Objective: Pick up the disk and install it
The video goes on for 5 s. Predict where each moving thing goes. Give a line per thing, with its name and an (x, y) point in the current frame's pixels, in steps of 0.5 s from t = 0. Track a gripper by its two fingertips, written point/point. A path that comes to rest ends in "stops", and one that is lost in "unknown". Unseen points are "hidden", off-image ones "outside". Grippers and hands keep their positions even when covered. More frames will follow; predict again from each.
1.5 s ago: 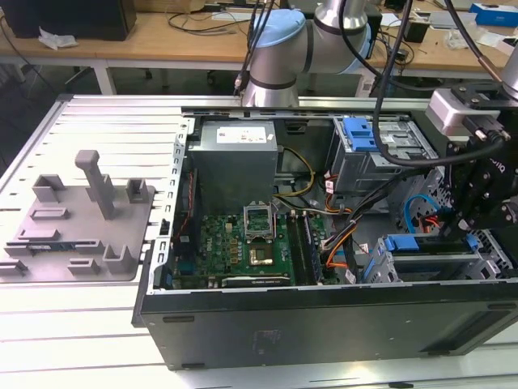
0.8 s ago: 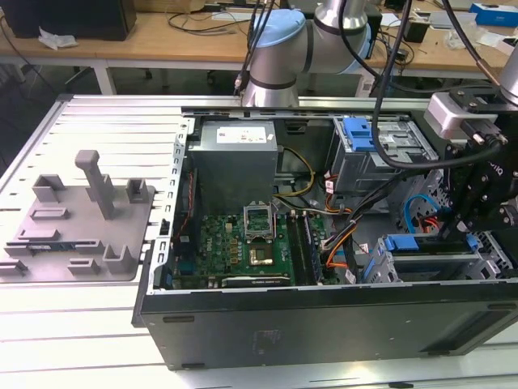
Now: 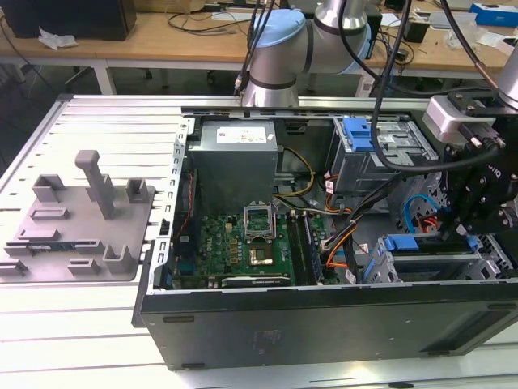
gripper: (449, 227)/(454, 235) (452, 218)/(461, 231) (457, 212)/(465, 225) (460, 207)/(469, 220) (462, 204)/(471, 217) (462, 204)/(471, 217) (462, 204)/(471, 217) (463, 204)/(472, 217) (466, 199)/(475, 211) (466, 196)/(476, 208) (465, 195)/(475, 207)

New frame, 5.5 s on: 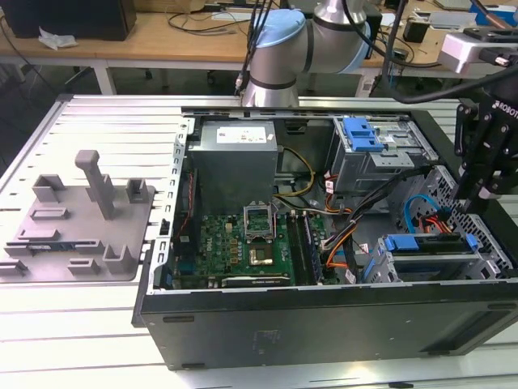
gripper: (466, 193)/(476, 204) (466, 193)/(476, 204) (465, 194)/(476, 205) (454, 196)/(464, 207) (447, 198)/(456, 210) (445, 199)/(455, 210) (443, 199)/(453, 210) (442, 200)/(451, 211) (442, 200)/(451, 212) (445, 205)/(448, 208) (445, 205)/(448, 209)

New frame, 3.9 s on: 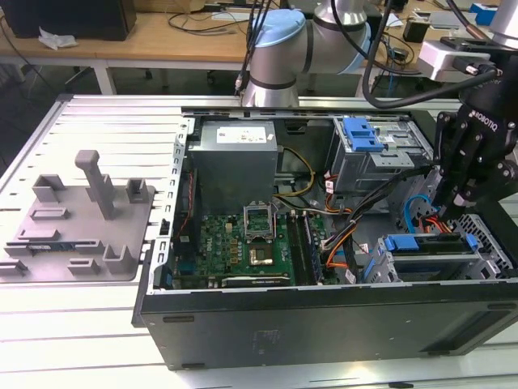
gripper: (442, 200)/(451, 212) (445, 205)/(448, 208) (445, 205)/(448, 209) (445, 205)/(448, 209) (444, 205)/(446, 209) (445, 210)/(448, 213) (447, 214)/(449, 218) stops

